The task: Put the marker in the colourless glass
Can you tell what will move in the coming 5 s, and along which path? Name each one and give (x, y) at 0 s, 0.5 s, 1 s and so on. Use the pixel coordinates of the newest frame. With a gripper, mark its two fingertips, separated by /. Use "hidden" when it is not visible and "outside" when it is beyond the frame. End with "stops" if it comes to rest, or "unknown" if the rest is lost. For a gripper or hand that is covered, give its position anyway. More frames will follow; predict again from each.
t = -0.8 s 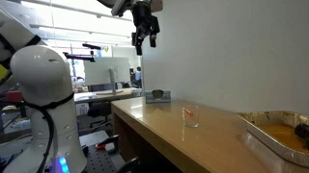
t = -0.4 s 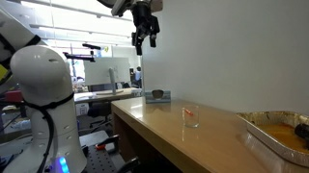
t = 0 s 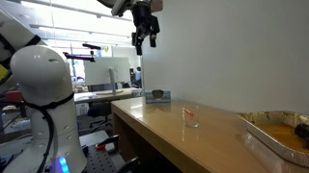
orange marker: (189, 112) (189, 112) (189, 112) (189, 112) (189, 112) (189, 112) (189, 112) (189, 112) (191, 108) (189, 101) (187, 97)
gripper: (154, 48)/(141, 55) (154, 48)/(141, 55) (174, 52)/(157, 58) (183, 75)/(168, 79) (181, 90)/(169, 93) (185, 100)/(174, 102) (185, 109)/(177, 110) (185, 111)/(182, 111) (188, 108)/(186, 108) (189, 95)/(187, 95) (186, 93)/(183, 93)

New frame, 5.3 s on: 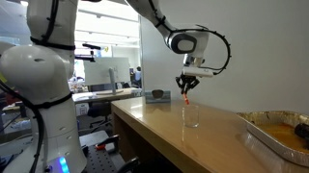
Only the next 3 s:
orange marker: (186, 98) (188, 99) (189, 106) (190, 112) stops
gripper: (186, 94)/(183, 94) (187, 95)/(185, 95) (190, 98)/(185, 97) (197, 95)/(183, 94) (192, 93)/(175, 92) (187, 81)/(172, 80) (188, 74)/(175, 74)

